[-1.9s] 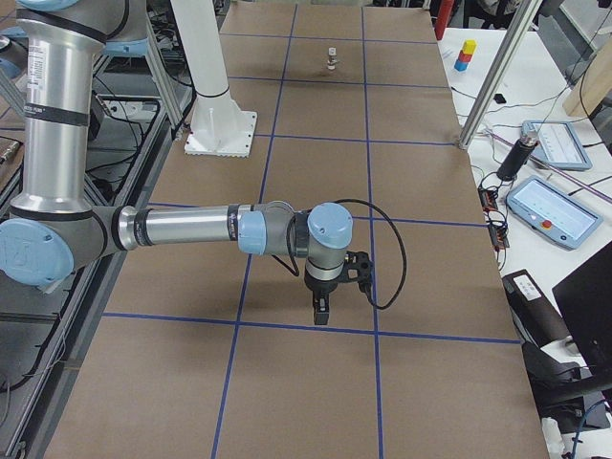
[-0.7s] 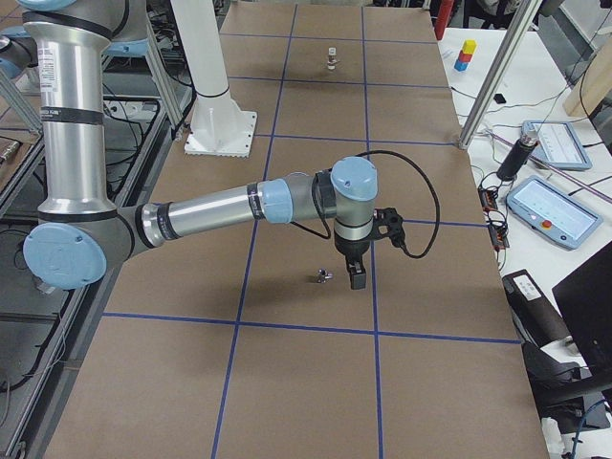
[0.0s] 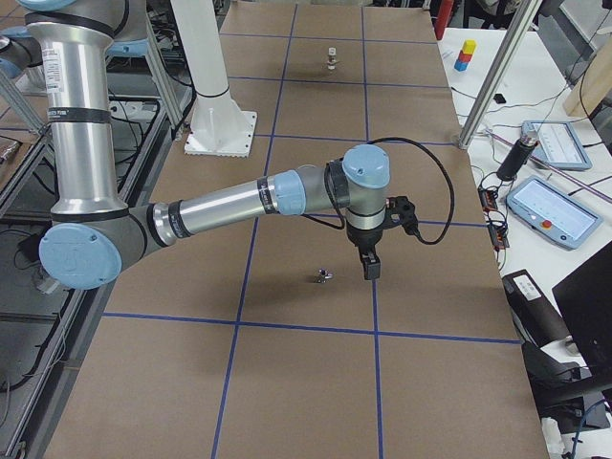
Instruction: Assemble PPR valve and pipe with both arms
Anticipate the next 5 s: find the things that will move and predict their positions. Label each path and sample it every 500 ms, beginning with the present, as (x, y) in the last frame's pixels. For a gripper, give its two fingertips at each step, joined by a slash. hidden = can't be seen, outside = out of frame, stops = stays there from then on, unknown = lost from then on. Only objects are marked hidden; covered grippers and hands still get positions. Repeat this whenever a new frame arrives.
white PPR valve: (332, 58) (332, 58) (332, 58) (332, 58) (332, 58) (332, 58) (332, 58) (332, 58) (338, 61) (342, 72) (340, 95)
robot's left gripper: outside (359, 13)/(351, 17) (349, 37)/(343, 43) (341, 49)/(335, 56) (336, 54)/(330, 62) (334, 56)/(329, 63) (334, 57)/(329, 63) (333, 58)/(330, 62) (337, 57)/(334, 61) (346, 70)/(344, 75) (343, 99)/(341, 105)
robot's right gripper: (359, 247)/(369, 277) (360, 246)/(370, 277) (357, 249)/(367, 279) (354, 251)/(364, 281) (353, 253)/(362, 283) stops

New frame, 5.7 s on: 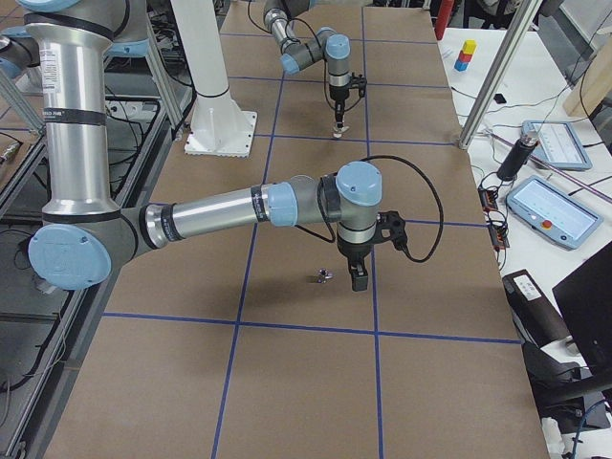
robot's left gripper: (342, 122)/(341, 128) (339, 125)/(338, 132) (338, 126)/(337, 132) (337, 123)/(334, 133) (337, 91)/(332, 105) (340, 44)/(331, 55) outside/(345, 4) outside stops
robot's right gripper: (349, 256)/(357, 287) (349, 256)/(357, 287) (349, 256)/(357, 287) (349, 256)/(357, 287) (348, 256)/(357, 287) (346, 250)/(353, 281) (340, 234)/(344, 263) (329, 245)/(331, 274) (323, 253)/(328, 280) (319, 257)/(325, 282) (326, 263)/(333, 286)

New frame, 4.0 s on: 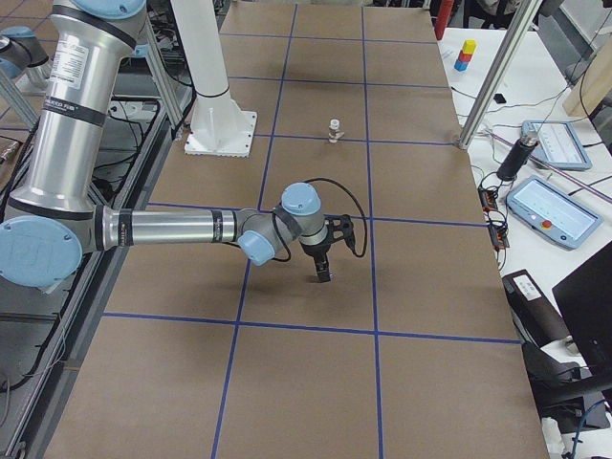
small metal pipe fitting: (324, 276) (324, 276) (324, 276) (324, 276) (325, 273) (326, 269) (329, 261) (345, 225) (362, 188) (358, 150) (353, 119)
robot's right gripper: (323, 253)/(327, 279) (319, 257)/(325, 282) (327, 263)/(333, 286) (326, 265)/(332, 286) (324, 266)/(329, 287) (325, 269)/(327, 277) (331, 258)/(334, 266) (353, 234)/(355, 241) (364, 184)/(365, 190) (357, 131)/(357, 137) (354, 115)/(353, 119)

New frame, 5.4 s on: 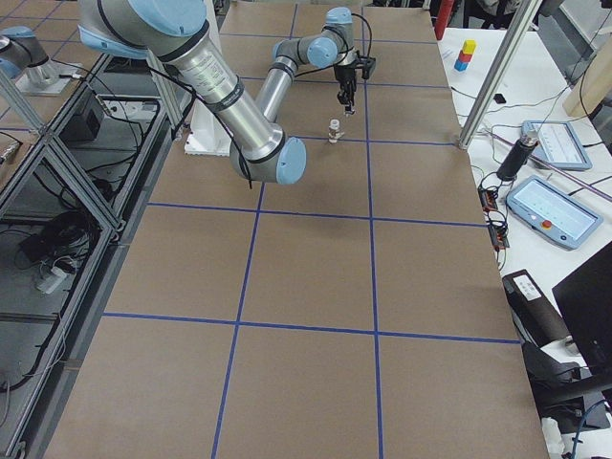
small metal pipe fitting: (349, 112) (344, 114) (340, 116) (337, 117) stops
robot's right gripper: (350, 108)/(348, 112) (344, 113)/(341, 116) (340, 115)/(337, 118) (340, 114)/(337, 118) (339, 114)/(336, 118) (337, 116)/(335, 119) (336, 119)/(334, 122) (336, 119)/(333, 123) (339, 112)/(332, 123) (357, 96)/(351, 110) (381, 126)/(382, 143)

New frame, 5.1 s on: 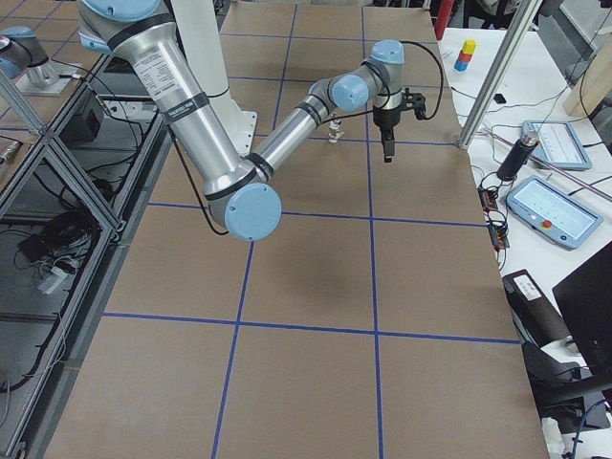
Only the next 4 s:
robot's right gripper: (384, 141)/(387, 160) (384, 215)/(395, 239) (373, 275)/(383, 306) (354, 302)/(361, 336) (342, 312)/(346, 347) stops

